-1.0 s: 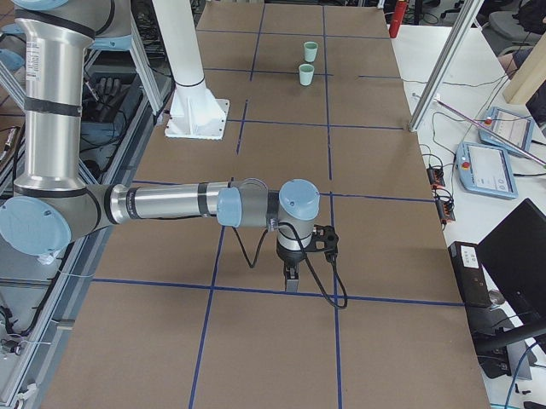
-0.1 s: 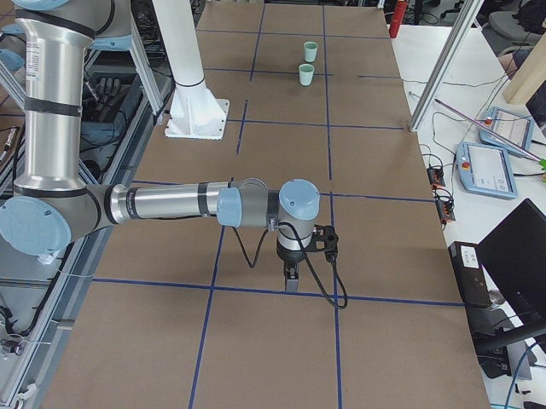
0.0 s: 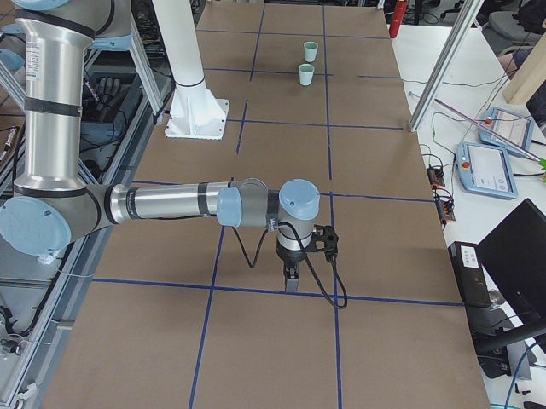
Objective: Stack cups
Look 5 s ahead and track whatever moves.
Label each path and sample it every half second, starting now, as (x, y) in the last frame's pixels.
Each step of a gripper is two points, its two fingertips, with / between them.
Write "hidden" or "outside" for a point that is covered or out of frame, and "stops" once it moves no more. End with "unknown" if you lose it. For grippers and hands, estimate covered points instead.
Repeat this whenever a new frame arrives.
right gripper: outside outside (312, 26)/(312, 24) (311, 35)/(311, 33) (310, 44)/(311, 42) (310, 47)/(311, 45) (312, 45)/(312, 43) (316, 40)/(317, 38) (313, 45)/(314, 44) (309, 53)/(310, 51) (308, 53)/(309, 52)

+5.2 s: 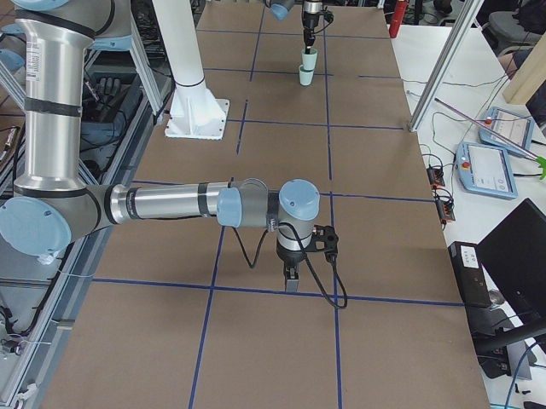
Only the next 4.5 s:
pale green cup: (309, 60) (308, 64) (307, 68) stops
right gripper: (307, 54)/(308, 52) (307, 46)/(308, 44) (308, 38)/(309, 36) (308, 31)/(309, 28) outside outside outside outside outside outside

